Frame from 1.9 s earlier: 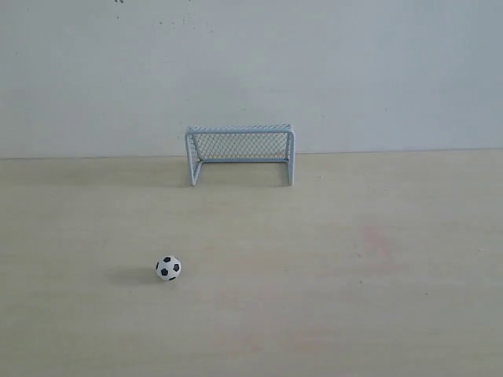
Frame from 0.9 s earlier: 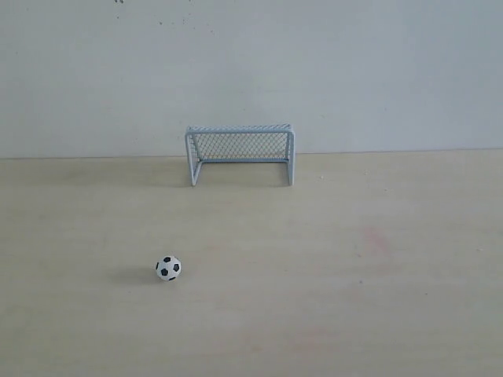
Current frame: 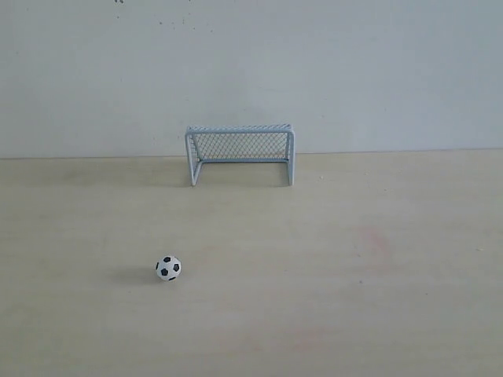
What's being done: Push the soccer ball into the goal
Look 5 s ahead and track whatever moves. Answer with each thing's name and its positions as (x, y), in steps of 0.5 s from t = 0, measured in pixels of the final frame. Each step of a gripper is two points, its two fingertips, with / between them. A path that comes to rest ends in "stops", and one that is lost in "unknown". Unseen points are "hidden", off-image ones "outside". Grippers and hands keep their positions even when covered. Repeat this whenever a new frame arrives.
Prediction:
robot's left gripper: outside (3, 232)/(4, 235) (61, 292)/(61, 296) (42, 335)/(41, 339) (90, 228)/(90, 231) (115, 284)/(114, 287) (113, 272)/(113, 275) (118, 269)/(117, 272) (121, 257)/(121, 260) (91, 281)/(89, 284) (93, 284)/(92, 287)

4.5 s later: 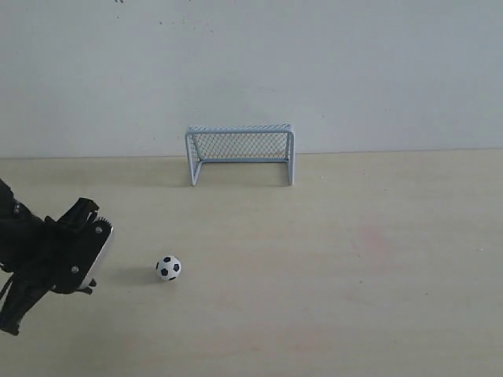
black and white soccer ball: (168, 268) (168, 268) (168, 268) (168, 268) (168, 268) (168, 268) (168, 268) (196, 245) (241, 196) (229, 180) (192, 192)
robot's left gripper: (91, 281)/(89, 284) (93, 284)/(92, 287) (116, 275)/(114, 278) (138, 270)/(136, 273) (142, 280)/(139, 283) (159, 291)/(156, 293) (139, 275)/(137, 278) (139, 291)/(136, 294) (187, 169)/(187, 172) outside outside

